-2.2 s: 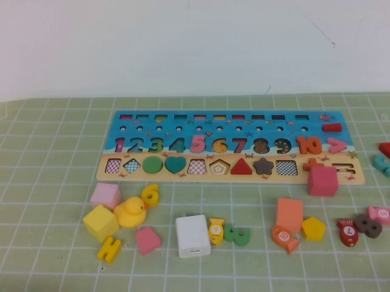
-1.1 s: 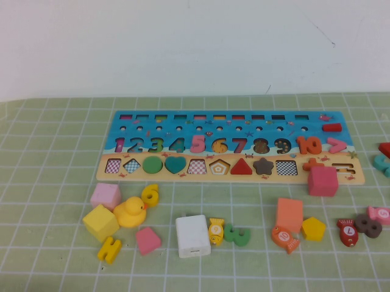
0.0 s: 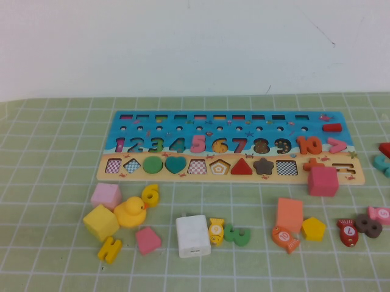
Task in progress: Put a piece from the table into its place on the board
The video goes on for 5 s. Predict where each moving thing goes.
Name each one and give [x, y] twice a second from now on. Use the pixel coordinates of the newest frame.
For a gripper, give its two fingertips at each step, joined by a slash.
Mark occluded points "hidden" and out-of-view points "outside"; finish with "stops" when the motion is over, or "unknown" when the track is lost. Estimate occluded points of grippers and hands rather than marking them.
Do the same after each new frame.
yellow number 6 piece: [150, 195] [150, 195] [150, 195] [150, 195] [150, 195] [152, 188] [166, 170] [209, 136] [214, 141] [217, 144] [218, 144]
robot's left gripper: outside outside [95, 148]/[95, 148] [154, 177]/[154, 177] [148, 189]/[170, 197] [140, 192]/[163, 201] [158, 163]/[174, 167] [205, 133]/[219, 137] [211, 140]/[225, 143] [212, 142]/[226, 145] [213, 142]/[226, 146]

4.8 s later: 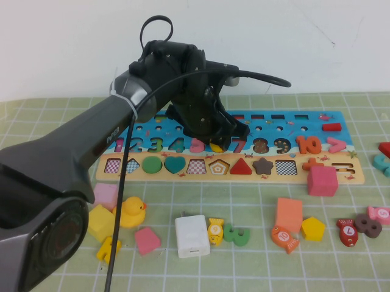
robot's left gripper: [212, 142]/[226, 146] [216, 143]/[229, 146] [215, 143]/[229, 146] [212, 142]/[225, 145] [212, 143]/[226, 146] [212, 143]/[226, 147] [212, 144]/[226, 147] [210, 137]/[229, 143] [227, 112]/[228, 113] outside outside

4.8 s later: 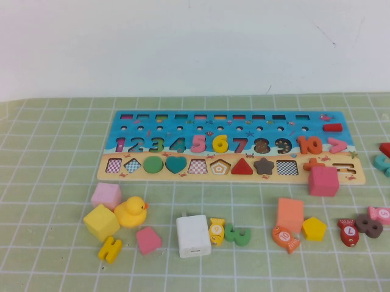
robot's left gripper: outside outside [31, 174]/[32, 174] [37, 272]/[38, 272] outside outside stops

